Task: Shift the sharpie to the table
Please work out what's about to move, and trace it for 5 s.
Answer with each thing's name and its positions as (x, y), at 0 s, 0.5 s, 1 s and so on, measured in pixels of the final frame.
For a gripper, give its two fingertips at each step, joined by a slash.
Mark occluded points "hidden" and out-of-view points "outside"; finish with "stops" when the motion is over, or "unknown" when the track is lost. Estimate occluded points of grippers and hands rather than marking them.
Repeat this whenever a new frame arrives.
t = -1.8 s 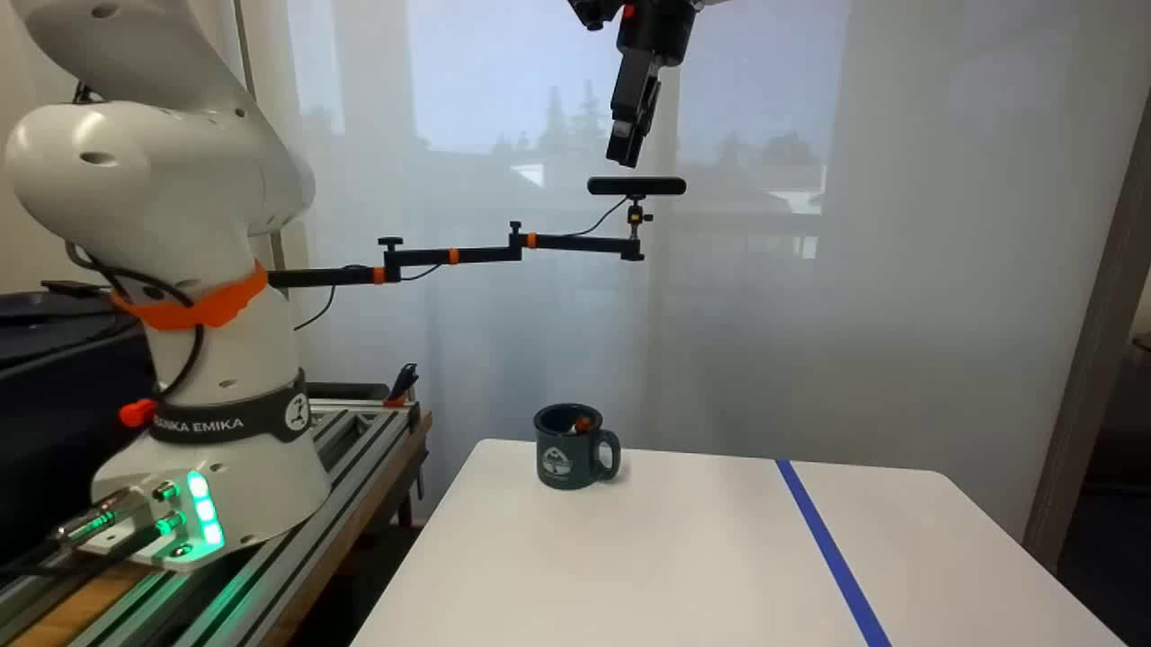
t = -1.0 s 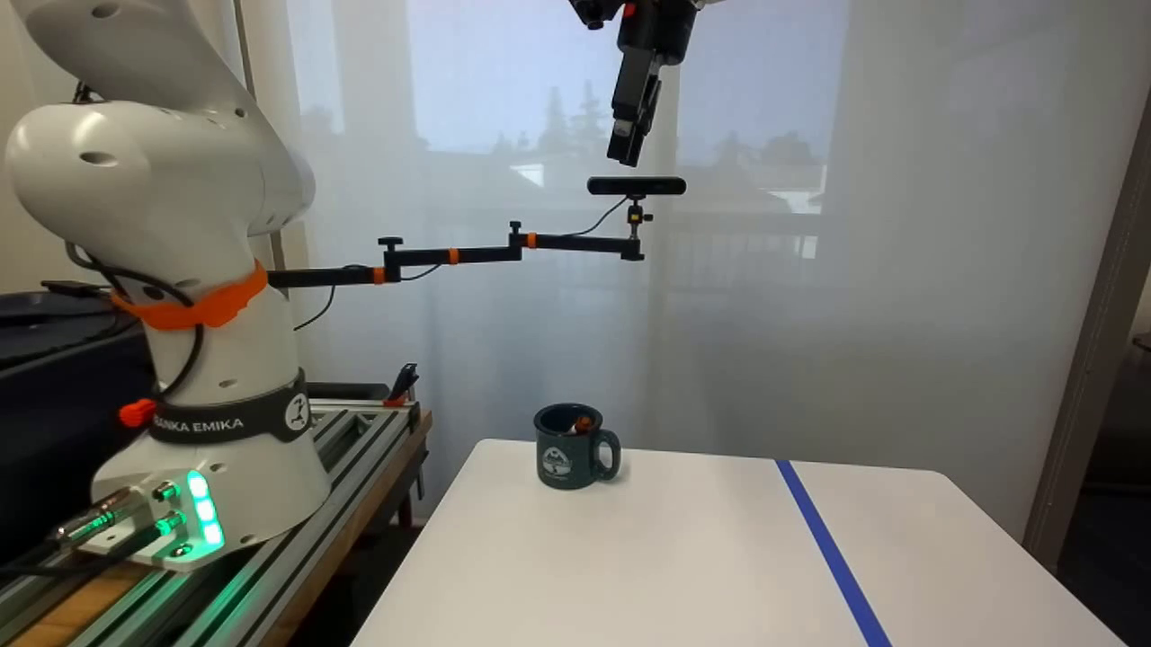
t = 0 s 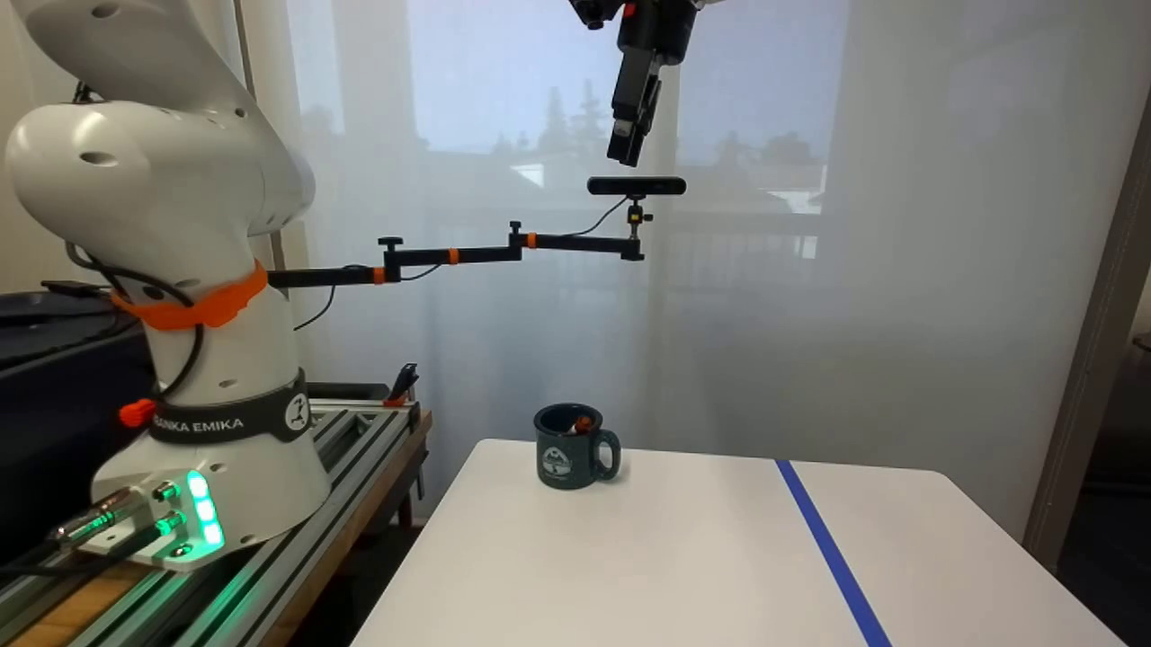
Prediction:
gripper: (618, 160)/(628, 166) (622, 209)/(637, 209) (574, 305)/(611, 298) (526, 333)/(568, 327) (516, 341)/(563, 334) (515, 369)/(570, 359) (544, 385)/(599, 371) (535, 408)/(591, 397) (546, 403)/(600, 391) (555, 411)/(610, 400) (561, 421)/(599, 414)

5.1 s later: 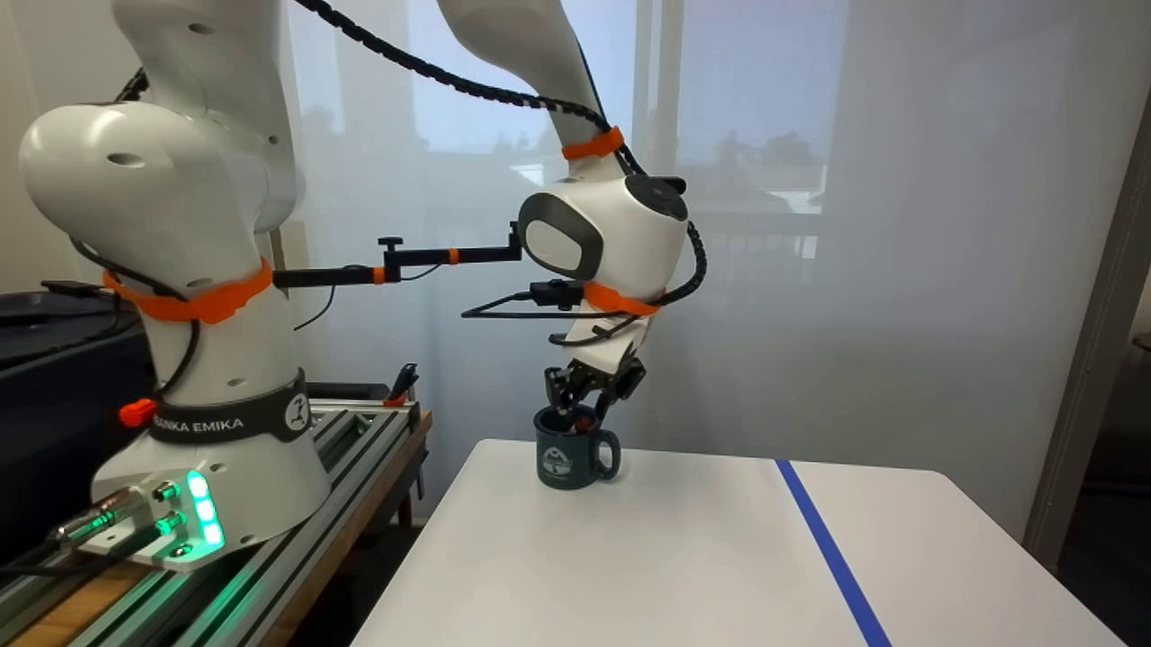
orange-capped sharpie marker: (568, 446) (570, 444) (574, 439) (587, 416) (634, 411) (671, 434) (660, 488) (674, 523) (687, 552) stops
gripper: (563, 421)/(597, 415) (575, 421)/(586, 419) (576, 419)/(587, 417) (592, 397)/(603, 395) (626, 372)/(638, 369) (676, 410)/(691, 408) (657, 476)/(671, 474) (677, 532)/(691, 531) (677, 559)/(712, 555) (673, 498)/(742, 490) (658, 455)/(748, 454)

